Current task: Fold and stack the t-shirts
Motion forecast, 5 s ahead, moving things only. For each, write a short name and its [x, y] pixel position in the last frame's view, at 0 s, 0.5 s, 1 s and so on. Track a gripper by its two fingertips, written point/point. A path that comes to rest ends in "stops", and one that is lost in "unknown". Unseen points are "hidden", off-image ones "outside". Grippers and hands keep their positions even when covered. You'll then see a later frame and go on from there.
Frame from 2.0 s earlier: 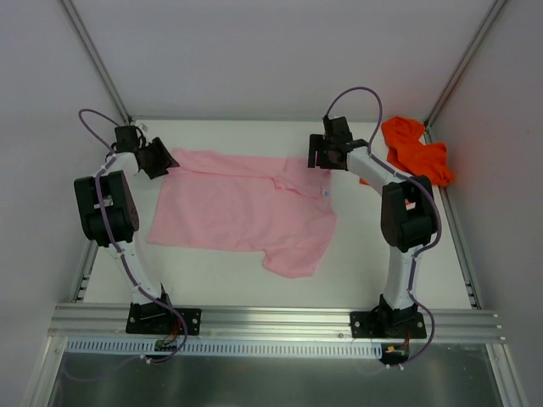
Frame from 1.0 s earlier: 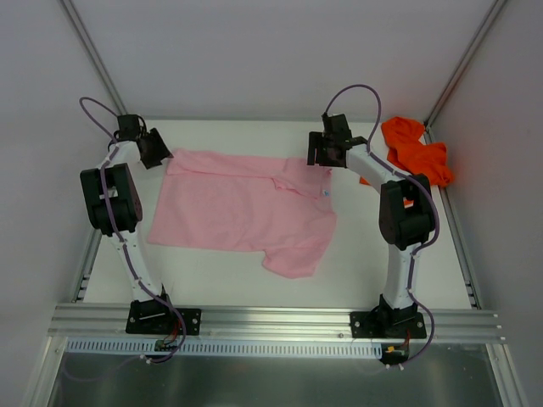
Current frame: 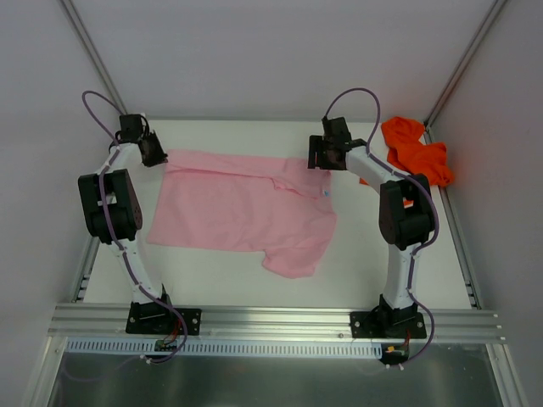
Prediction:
robot's left gripper: [166, 160]/[166, 160] [152, 170]/[174, 161] [147, 165]/[171, 154] [150, 169]/[174, 158] [150, 168]/[174, 157] [149, 166]/[173, 155] [150, 170]/[173, 158] [137, 180]/[162, 165] [130, 231]/[153, 210] [135, 248]/[157, 225] [138, 240]/[160, 217]
robot's right gripper: [310, 166]/[328, 166] [311, 168]/[329, 168] [312, 174]/[329, 175] [309, 176]/[322, 177] [310, 184]/[320, 185] [316, 188]/[317, 188] [319, 188]/[320, 188] [314, 169]/[339, 170] [329, 250]/[354, 254] [317, 272]/[338, 277] [299, 265]/[317, 274]

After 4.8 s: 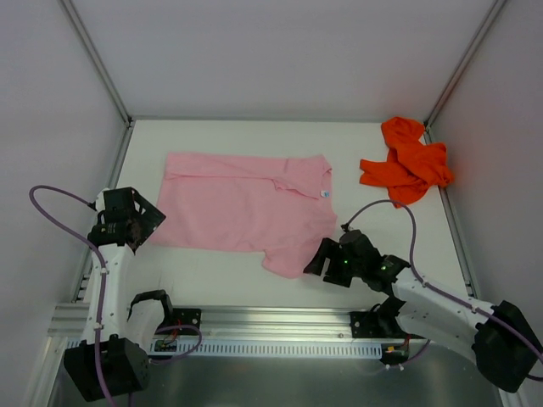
pink t-shirt: [248, 209] [248, 209] [249, 209] [251, 210] [252, 211] [254, 211] [254, 205] [251, 199] [250, 195] stops
robot's left gripper: [136, 243]/[158, 219] [140, 240]/[161, 215] [150, 252]/[163, 225] [145, 254]/[157, 231] [151, 256]/[159, 241] [158, 250]/[159, 249] [152, 237]/[152, 237] [149, 221]/[149, 220] [150, 208]/[151, 208] [154, 201]/[155, 201] [157, 197]/[157, 196]
robot's right gripper: [305, 270]/[323, 278] [306, 265]/[310, 267] [307, 256]/[307, 256] [318, 258]/[318, 258] [322, 257]/[322, 257] [324, 258]/[324, 258] [326, 238]/[326, 238] [327, 224]/[327, 224] [328, 220]/[328, 220] [325, 219]/[325, 219] [323, 210]/[323, 210]

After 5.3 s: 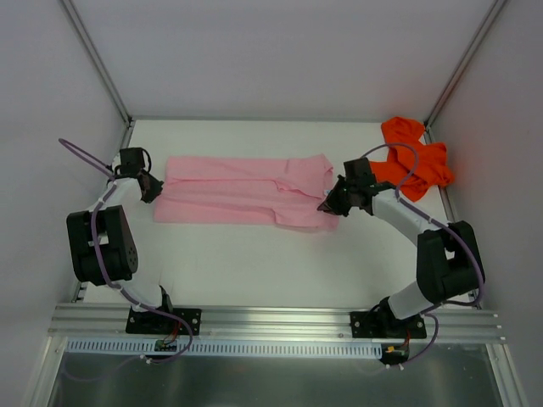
robot's left gripper: [157, 193]/[157, 193] [159, 188]/[160, 187] [161, 188]/[162, 187] [151, 186]/[168, 171] [146, 153]/[169, 138] [165, 198]/[188, 184] [164, 197]/[187, 183] [165, 198]/[188, 183] [166, 198]/[188, 183] [176, 208]/[197, 194] [181, 206]/[201, 193]
robot's right gripper: [319, 208]/[319, 208] [320, 201]/[320, 201] [318, 200]/[318, 200] [311, 184]/[327, 190] [313, 185]/[332, 192] [308, 212]/[325, 218] [309, 206]/[324, 210] [312, 208]/[324, 211] [316, 199]/[316, 199] [313, 185]/[313, 185] [308, 171]/[312, 173]

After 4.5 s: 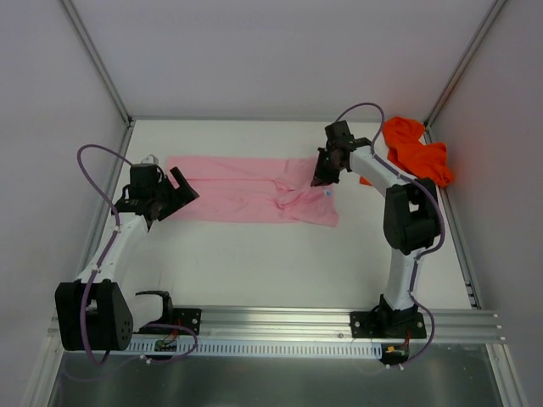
robot's left gripper: [176, 208]/[197, 195] [181, 206]/[201, 193] [191, 205]/[211, 194] [187, 198]/[208, 186] [182, 200]/[204, 188] [176, 180]/[203, 170] [180, 174]/[206, 166] [180, 180]/[207, 172] [177, 182]/[204, 175] [190, 164]/[214, 173] [207, 162]/[220, 183]
robot's right gripper: [313, 185]/[313, 185] [308, 171]/[312, 173] [304, 154]/[322, 160] [300, 191]/[300, 191] [287, 182]/[288, 182] [280, 169]/[288, 170] [294, 145]/[294, 145] [291, 193]/[291, 193] [282, 183]/[282, 183] [267, 148]/[292, 147] [293, 183]/[318, 192]

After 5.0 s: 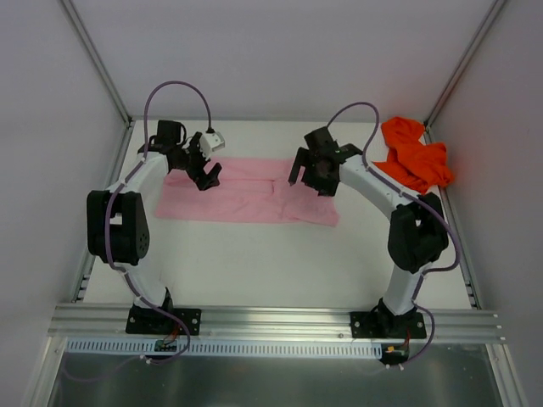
pink t-shirt: [249, 190] [249, 190] [250, 190] [251, 191] [251, 191] [252, 196] [253, 206] [253, 217] [256, 224] stops
robot's left gripper: [207, 162]/[220, 183] [209, 162]/[220, 184] [208, 160]/[220, 181] [203, 173]/[215, 193] [196, 177]/[209, 196] [196, 193]/[214, 208] [206, 221]/[229, 231] [220, 252]/[248, 256] [244, 263]/[273, 265] [248, 250]/[279, 250] [230, 255]/[260, 256]
robot's right gripper: [293, 183]/[318, 192] [296, 175]/[317, 193] [296, 174]/[313, 192] [297, 176]/[315, 193] [296, 175]/[313, 192] [293, 173]/[312, 189] [288, 168]/[309, 181] [272, 160]/[294, 170] [247, 159]/[270, 166] [246, 152]/[270, 155] [253, 146]/[279, 149]

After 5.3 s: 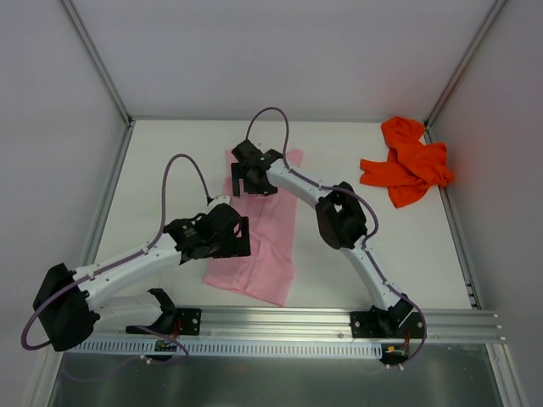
pink t-shirt: [258, 226] [258, 226] [264, 214] [265, 213] [265, 213] [265, 213] [265, 213] [265, 213] [265, 213] stops
robot's left gripper: [218, 251]/[249, 249] [202, 250]/[232, 244] [216, 252]/[246, 249] [224, 245]/[254, 245] [209, 236]/[239, 232] [217, 239]/[244, 234] [215, 249]/[242, 244] [213, 255]/[240, 249] [211, 275]/[233, 267] [226, 280]/[245, 272] [227, 284]/[244, 274]
robot's right gripper: [241, 194]/[266, 193] [254, 187]/[279, 186] [263, 167]/[287, 170] [252, 157]/[277, 157] [293, 170]/[322, 172] [297, 255]/[322, 260] [284, 276]/[301, 280] [277, 284]/[285, 286] [282, 289]/[283, 289] [292, 290]/[293, 290] [297, 287]/[297, 287]

